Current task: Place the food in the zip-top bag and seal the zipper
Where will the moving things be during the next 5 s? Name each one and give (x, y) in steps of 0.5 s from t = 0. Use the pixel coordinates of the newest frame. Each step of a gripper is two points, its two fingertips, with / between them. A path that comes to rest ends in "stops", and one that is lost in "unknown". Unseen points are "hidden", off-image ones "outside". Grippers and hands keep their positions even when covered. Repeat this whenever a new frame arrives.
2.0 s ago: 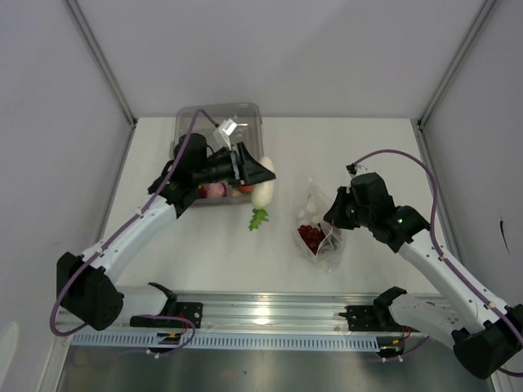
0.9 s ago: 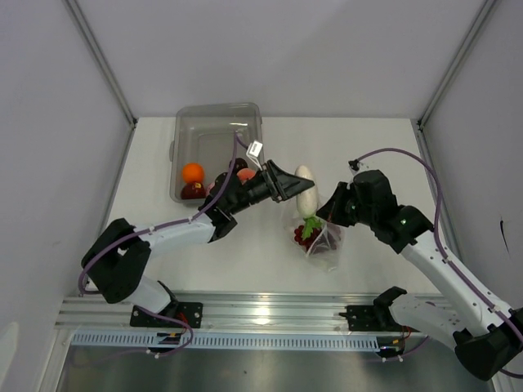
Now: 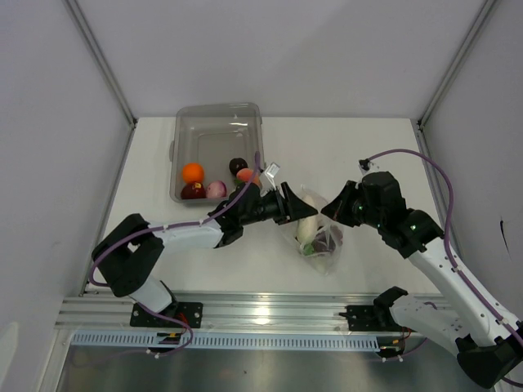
white radish with green leaves: (307, 225) (313, 229) (317, 236) (323, 241) stops
orange: (193, 173) (193, 173) (193, 173) (193, 173) hidden hidden (193, 173) (193, 173) (194, 173) (197, 172) (217, 162)
robot's left gripper: (310, 214)/(317, 211) (315, 222)/(325, 219) (309, 221)/(329, 216) (302, 215)/(320, 217) (283, 186)/(304, 195) (218, 160)/(242, 154) (189, 152)/(215, 144) (179, 167)/(205, 164) (184, 174)/(207, 171) (187, 172)/(207, 170) (194, 154)/(215, 150)

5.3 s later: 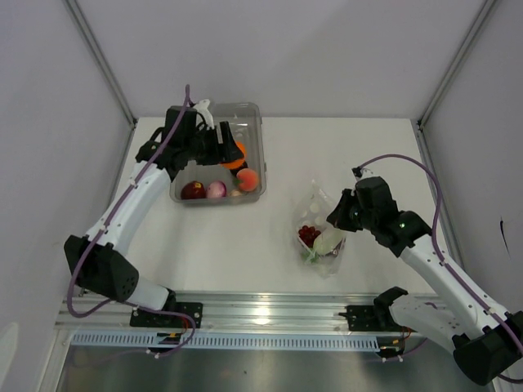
orange: (233, 155) (282, 198) (306, 216) (308, 220) (309, 224) (307, 229) (303, 235) stops
robot's left gripper: (223, 157)/(242, 155) (275, 198)/(289, 202) (299, 217)/(312, 221) (306, 220)/(324, 225) (300, 223)/(320, 230) (299, 218)/(320, 227) (296, 215)/(320, 226) (270, 173)/(297, 187) (228, 160)/(255, 156) (236, 174)/(260, 163) (236, 181)/(256, 167)

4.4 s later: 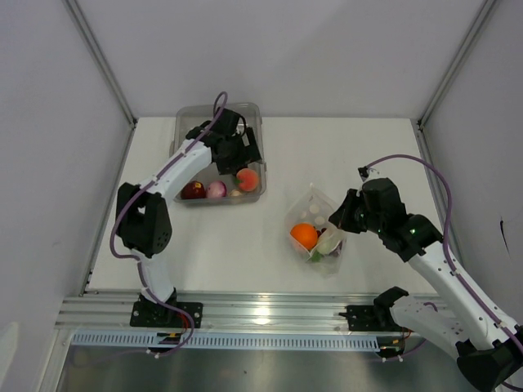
peach: (247, 180) (247, 180) (247, 180) (248, 180) (248, 180) (245, 173) (264, 177) (297, 200) (309, 217) (316, 216) (324, 215)
robot's left gripper: (237, 171)/(261, 162) (237, 179)/(258, 166) (235, 187)/(254, 171) (239, 188)/(256, 173) (241, 188)/(256, 174) (237, 178)/(253, 164) (260, 182)/(275, 172) (296, 200)/(310, 197) (304, 217)/(321, 216) (311, 216)/(328, 214) (311, 212)/(334, 209)
robot's right gripper: (331, 218)/(331, 218) (332, 218)/(332, 218) (333, 219)/(333, 219) (333, 219)/(333, 219) (333, 218)/(333, 218) (334, 219)/(334, 219) (334, 208)/(334, 208) (332, 205)/(332, 205) stops

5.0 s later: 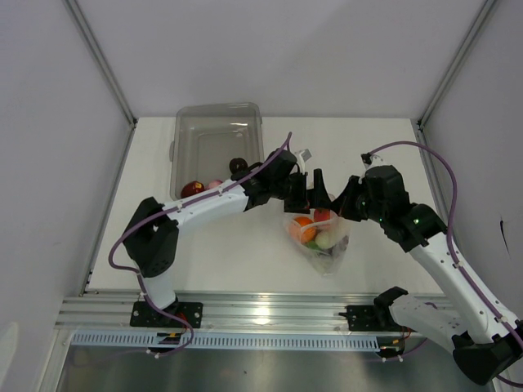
purple onion: (216, 190) hidden hidden (216, 190) (216, 190) (216, 190) (218, 191) (221, 191) (224, 192) stops
robot's left gripper: (311, 212)/(334, 209) (303, 216)/(324, 215) (283, 194)/(305, 198) (211, 166)/(238, 155) (183, 179)/(208, 169) (178, 185)/(201, 177) (182, 192)/(204, 185) (183, 200)/(203, 194) (185, 203)/(200, 198) (183, 204)/(203, 197) (183, 200)/(205, 193)

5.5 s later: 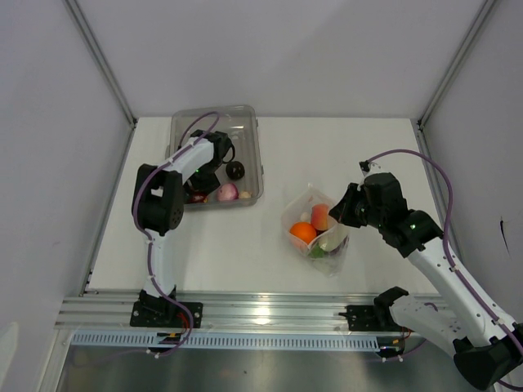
dark red apple: (196, 194) (196, 194) (221, 178) (267, 187) (303, 207) (313, 219) (317, 227) (326, 238) (331, 246) stops
robot's left gripper: (185, 202)/(203, 196) (185, 200)/(203, 194) (195, 180)/(216, 173) (255, 178)/(275, 178) (296, 204)/(307, 211) (306, 216)/(319, 222) (311, 230)/(324, 236) (311, 229)/(325, 238) (308, 219)/(323, 232) (284, 188)/(301, 203) (251, 170)/(272, 179)

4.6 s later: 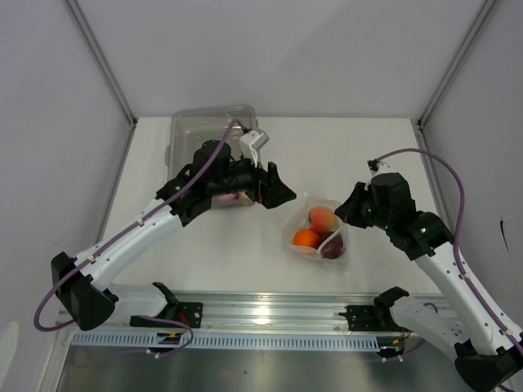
purple onion: (228, 193) (228, 193) (228, 193) (228, 193) (228, 193) (227, 194) (228, 194) (227, 194) (238, 190) (252, 184) (289, 199)
robot's left gripper: (277, 181)/(295, 194) (245, 167)/(267, 175) (208, 181)/(234, 174) (212, 185)/(237, 176) (211, 195)/(235, 186) (217, 202)/(240, 193) (219, 202)/(239, 194) (219, 202)/(238, 194) (217, 197)/(237, 188) (237, 185)/(256, 181) (291, 203)/(306, 208)

